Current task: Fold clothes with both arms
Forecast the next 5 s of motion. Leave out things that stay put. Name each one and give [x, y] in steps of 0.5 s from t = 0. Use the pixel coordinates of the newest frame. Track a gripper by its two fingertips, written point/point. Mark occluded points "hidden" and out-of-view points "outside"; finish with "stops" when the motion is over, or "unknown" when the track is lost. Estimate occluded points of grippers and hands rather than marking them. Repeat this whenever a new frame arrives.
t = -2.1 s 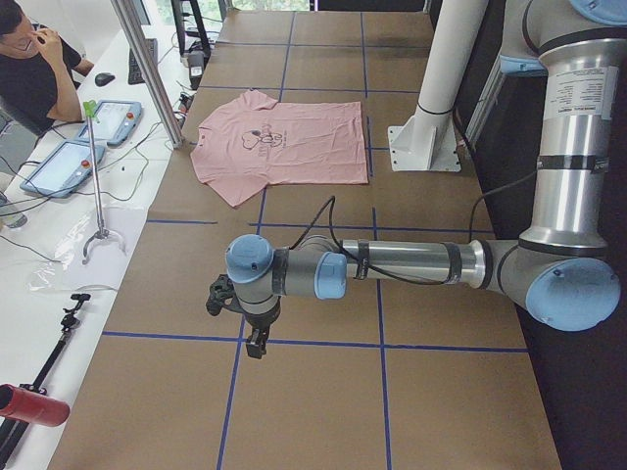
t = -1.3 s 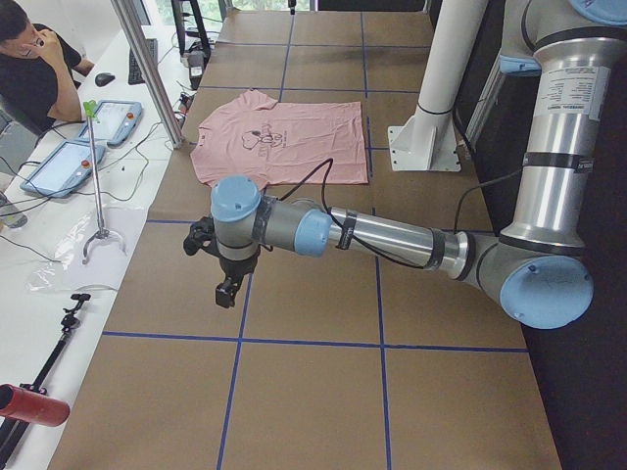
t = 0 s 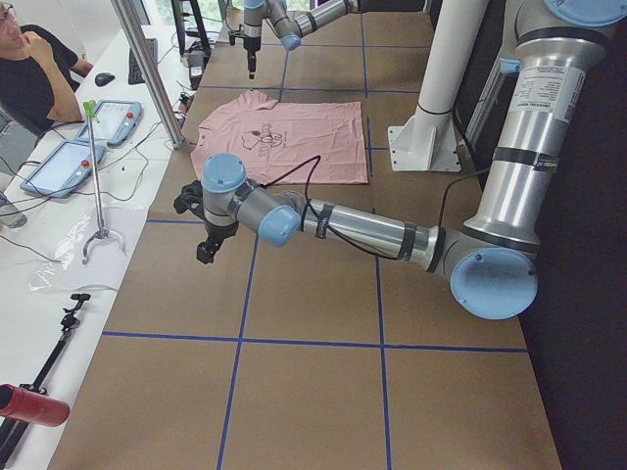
robot's left gripper: [210, 259]/[231, 235] [208, 254]/[228, 229] [209, 253]/[228, 228] [208, 252]/[228, 227] [207, 249]/[227, 225] [207, 249]/[227, 224] [207, 250]/[227, 225] [207, 250]/[227, 225] [206, 249]/[226, 224] [205, 244]/[224, 219] [220, 212]/[228, 188]
robot's right gripper: [252, 80]/[250, 71] [254, 89]/[253, 79] [253, 92]/[253, 82] [253, 94]/[253, 85] [253, 92]/[253, 91] [248, 91]/[248, 91] [253, 102]/[252, 102] [244, 111]/[244, 111] [242, 119]/[242, 118] [243, 125]/[243, 116] [252, 109]/[254, 97]

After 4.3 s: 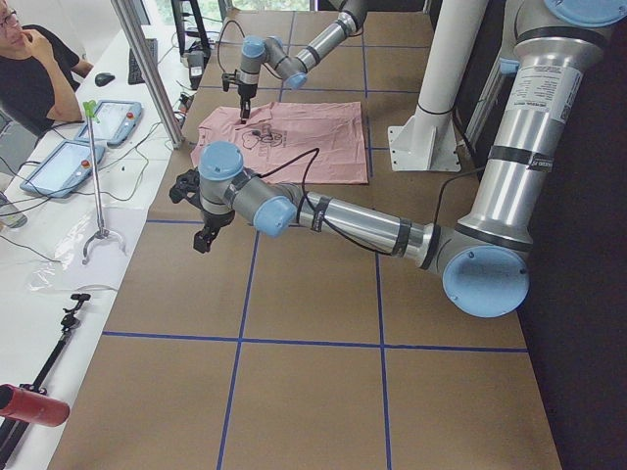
robot's left gripper: [206, 249]/[226, 224] [211, 224]/[223, 199] [232, 200]/[235, 178] [234, 209]/[236, 189] [238, 210]/[240, 191] [238, 211]/[239, 193] [236, 206]/[237, 198] [232, 192]/[232, 192] [231, 156]/[231, 156] [243, 139]/[243, 139] [244, 142]/[243, 130]
robot's right gripper: [243, 124]/[243, 119] [247, 120]/[247, 108] [263, 87]/[266, 77] [270, 72]/[272, 63] stops

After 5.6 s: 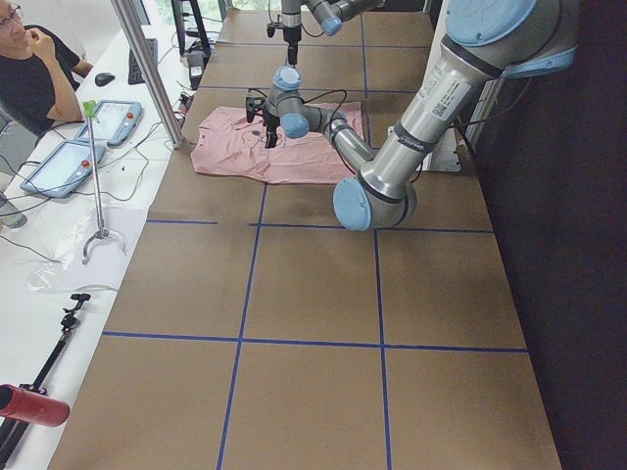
robot's left gripper: [267, 148]/[265, 128] [303, 154]/[303, 134] [312, 152]/[311, 132] [313, 150]/[312, 129] [313, 150]/[312, 130] [314, 150]/[313, 130] [314, 150]/[313, 130] [314, 150]/[314, 129] [338, 155]/[333, 136] [365, 170]/[356, 154] [367, 184]/[357, 168]
robot's right gripper: [292, 73]/[294, 65] [319, 94]/[323, 87] [342, 105]/[345, 96] [346, 106]/[349, 96] [353, 108]/[355, 98] [355, 109]/[357, 98] [356, 109]/[357, 101] [356, 106]/[356, 105] [354, 101]/[354, 101] stops

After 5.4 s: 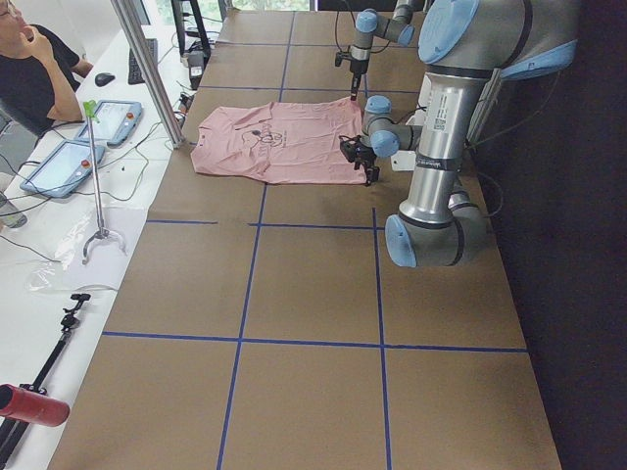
pink printed T-shirt: [281, 142] [281, 142] [280, 142] [282, 141] [284, 140] [288, 140] [297, 144] [306, 147] [297, 150] [284, 153] [281, 153]
robot's left gripper: [367, 186]/[357, 170] [368, 188]/[358, 174] [367, 187]/[359, 174] [363, 182]/[362, 180] [364, 174]/[364, 174] [378, 162]/[378, 162] [403, 154]/[403, 154] [392, 152]/[392, 151] [339, 156]/[339, 155] [280, 168]/[280, 168] [253, 182]/[253, 182]
robot's right gripper: [353, 101]/[353, 100] [353, 101]/[353, 100] [353, 101]/[353, 100] [353, 101]/[353, 100] [354, 99]/[354, 99] [364, 93]/[364, 93] [382, 85]/[382, 85] [371, 82]/[371, 81] [324, 83]/[324, 83] [278, 91]/[278, 90] [257, 95]/[257, 95]

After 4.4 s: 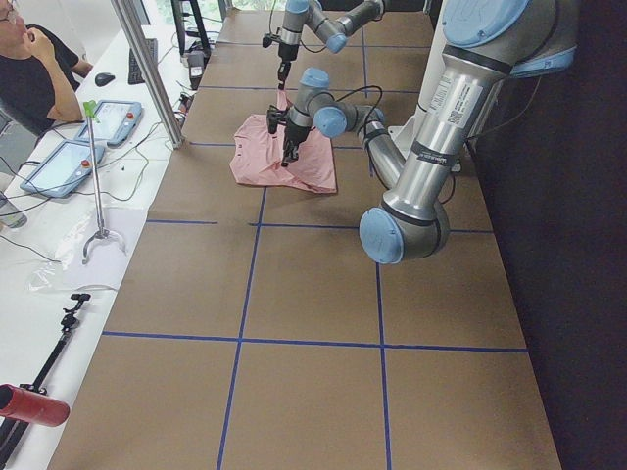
robot's left gripper: [285, 166]/[285, 166] [254, 181]/[254, 181] [249, 184]/[249, 183] [249, 179]/[249, 179] [249, 183]/[249, 175] [251, 180]/[249, 162] [254, 171]/[252, 152] [259, 165]/[256, 146] stops
robot's right gripper: [281, 90]/[282, 90] [258, 95]/[258, 95] [253, 98]/[253, 98] [257, 104]/[258, 104] [256, 105]/[259, 101] [268, 102]/[273, 95] [301, 106]/[304, 97] [309, 114]/[311, 104] [309, 114]/[311, 109] [310, 112]/[310, 111] [312, 107]/[312, 107]

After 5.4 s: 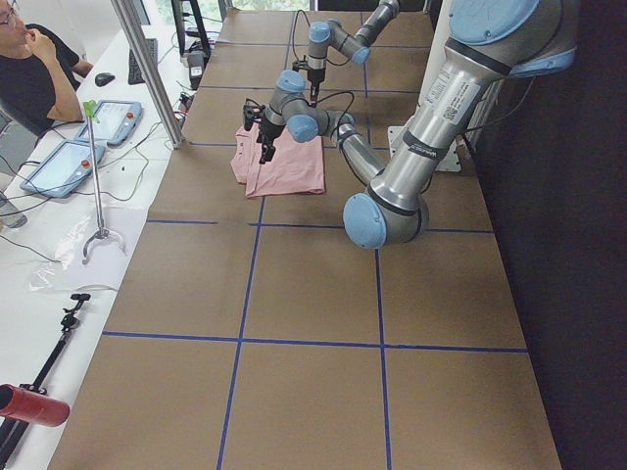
pink printed T-shirt: [279, 152] [279, 152] [279, 152] [279, 152] [279, 152] [284, 148] [300, 136] [316, 123] [321, 121] [327, 119] [333, 118]
robot's left gripper: [261, 164]/[259, 145] [262, 163]/[259, 144] [262, 163]/[259, 144] [262, 163]/[259, 144] [262, 164]/[260, 145] [262, 161]/[260, 142] [264, 160]/[261, 141] [270, 159]/[267, 139] [276, 152]/[274, 132] [307, 155]/[301, 137] [340, 164]/[328, 149]
robot's right gripper: [314, 108]/[314, 107] [314, 113]/[316, 106] [314, 114]/[317, 104] [315, 114]/[316, 109] [315, 112]/[315, 111] [314, 107]/[315, 107] [327, 93]/[327, 93] [362, 83]/[362, 83] [387, 88]/[387, 87] [374, 91]/[377, 83] [359, 86]/[364, 78]

